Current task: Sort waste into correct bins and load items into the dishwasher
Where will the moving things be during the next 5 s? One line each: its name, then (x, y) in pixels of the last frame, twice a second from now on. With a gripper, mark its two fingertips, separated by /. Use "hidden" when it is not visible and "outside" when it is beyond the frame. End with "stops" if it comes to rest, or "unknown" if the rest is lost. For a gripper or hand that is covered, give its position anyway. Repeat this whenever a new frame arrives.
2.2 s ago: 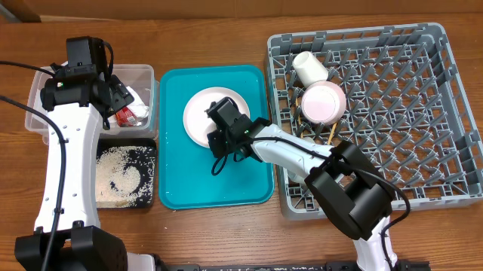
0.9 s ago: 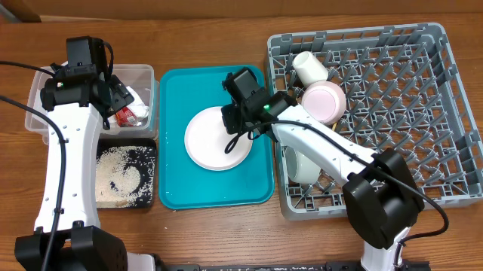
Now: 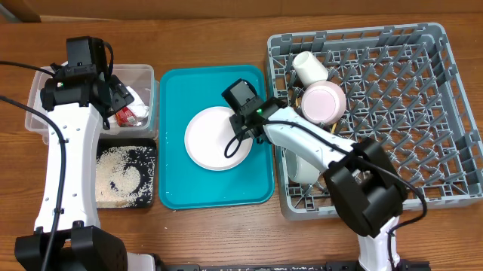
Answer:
pink plate: (218, 139) (218, 139) (213, 141) (212, 141) (213, 144) (238, 103) (326, 66) (375, 70) (376, 85) (374, 85) (367, 89)
robot's right gripper: (243, 126)/(254, 121) (243, 130)/(253, 125) (237, 135)/(244, 131) (239, 139)/(245, 136) (241, 137)/(241, 137) (265, 96)/(265, 95) (361, 52)/(361, 52) (433, 74)/(433, 74) (417, 82)/(417, 82) (413, 73)/(413, 73) (393, 74)/(394, 74)

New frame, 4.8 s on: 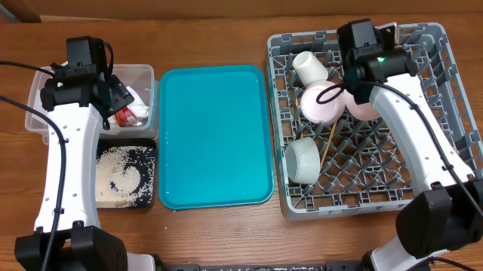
robot's right gripper: (403, 76)/(403, 76) (380, 73)/(384, 72) (367, 76)/(383, 71) (299, 92)/(337, 77) (287, 97)/(323, 83) (286, 97)/(323, 83) (292, 88)/(332, 73) (333, 90)/(386, 73) (354, 138)/(404, 124) (352, 149)/(396, 135) (344, 153)/(384, 141)

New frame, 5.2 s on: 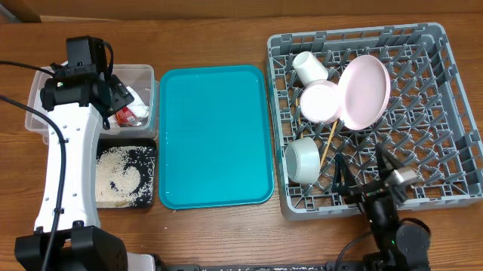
robot's left gripper: (79, 122)/(114, 99) (79, 122)/(114, 99) (79, 122)/(114, 99) (79, 122)/(114, 99) (79, 122)/(114, 99) (79, 122)/(114, 99) (79, 122)/(114, 99) (60, 120)/(98, 90) (43, 127)/(83, 92) (42, 128)/(82, 92) (46, 168)/(86, 132)

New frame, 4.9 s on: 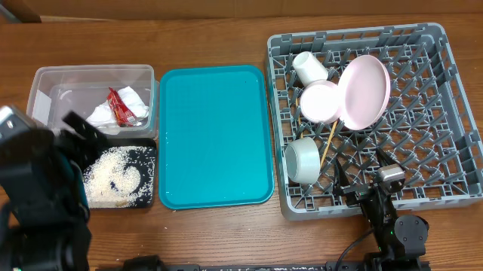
robot's left gripper: (37, 156)/(78, 118) (77, 201)/(113, 169) (104, 168)/(135, 147) (113, 168)/(143, 152) (117, 164)/(156, 156) (120, 161)/(162, 157) stops

